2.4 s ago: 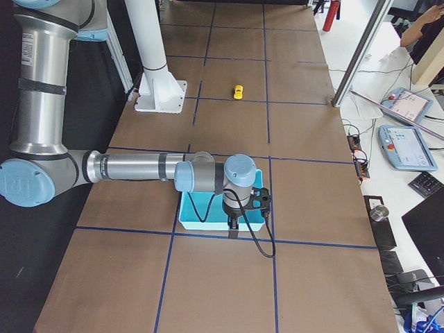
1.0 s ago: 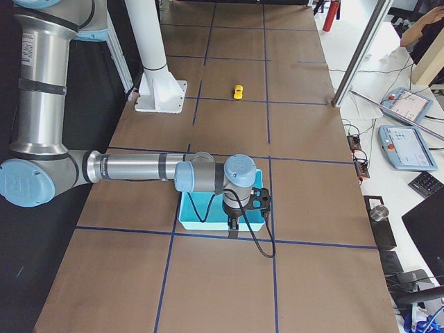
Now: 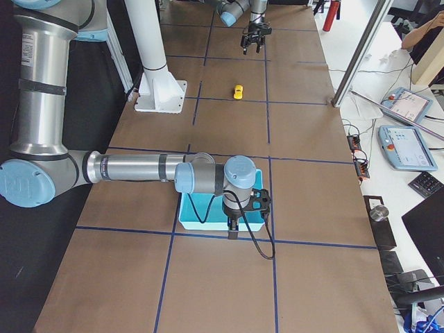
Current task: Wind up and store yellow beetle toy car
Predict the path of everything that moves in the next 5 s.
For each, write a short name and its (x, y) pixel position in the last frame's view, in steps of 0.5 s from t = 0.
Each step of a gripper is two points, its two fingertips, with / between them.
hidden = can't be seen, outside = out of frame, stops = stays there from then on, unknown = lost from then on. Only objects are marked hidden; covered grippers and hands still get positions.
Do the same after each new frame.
robot's left gripper: (259, 52)/(247, 54) (251, 75)/(237, 76) (252, 84)/(237, 84) (250, 88)/(235, 87) (250, 91)/(235, 89) (247, 93)/(232, 92) (246, 94)/(231, 93) (245, 94)/(231, 93) (244, 95)/(232, 94) (243, 95)/(235, 95) (248, 94)/(239, 93)

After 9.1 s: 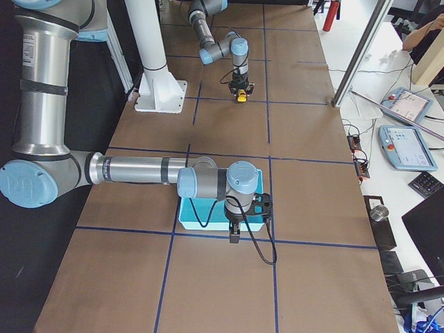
yellow beetle toy car: (241, 95) (241, 94) (241, 93) (241, 92) (240, 91) (241, 89) (241, 88) (241, 88) (239, 103) (237, 118) (236, 133)
robot's left gripper: (247, 99)/(238, 99) (246, 98)/(238, 98) (246, 97)/(238, 97) (245, 95)/(237, 95) (245, 94)/(237, 94) (246, 92)/(238, 92) (246, 91)/(238, 91) (246, 90)/(238, 89) (247, 89)/(236, 89) stops

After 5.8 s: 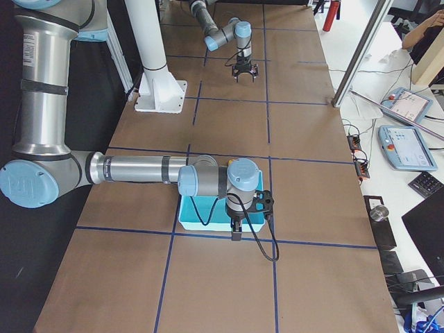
robot's left gripper: (254, 81)/(239, 81) (265, 62)/(250, 63) (271, 33)/(259, 35) (266, 10)/(258, 14) outside/(259, 5) outside outside stops
robot's right gripper: (235, 212)/(235, 236) (237, 206)/(238, 230) (242, 190)/(246, 212) (245, 165)/(255, 183) (241, 148)/(255, 161) (230, 145)/(247, 151) (224, 149)/(243, 151) (222, 155)/(240, 155) (222, 160)/(240, 161) (222, 165)/(240, 166) (223, 167)/(239, 168)

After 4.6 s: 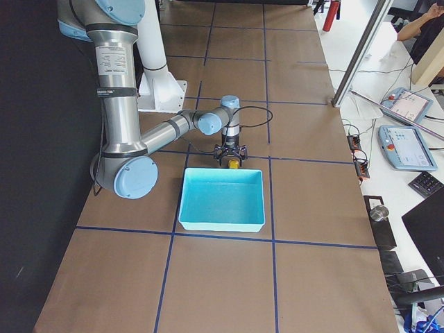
yellow beetle toy car: (233, 166) (234, 160) (235, 154) (234, 151) (228, 163) (224, 186) (221, 202) (221, 206) stops
robot's right gripper: (222, 166)/(240, 166) (224, 168)/(238, 168) (231, 159)/(240, 159) (230, 146)/(240, 146) (221, 167)/(232, 167) (218, 191)/(229, 191) (215, 201)/(226, 201) (216, 204)/(226, 204) stops

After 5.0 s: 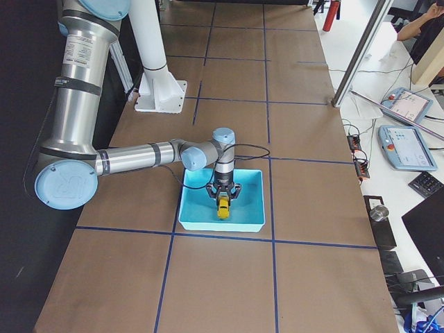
robot's right gripper: (218, 204)/(229, 205) (215, 198)/(233, 199) (217, 189)/(238, 192) (217, 197)/(238, 208) (208, 217)/(220, 240) (216, 220)/(213, 247) (223, 222)/(217, 247) (226, 221)/(221, 247) (226, 220)/(222, 245) stops

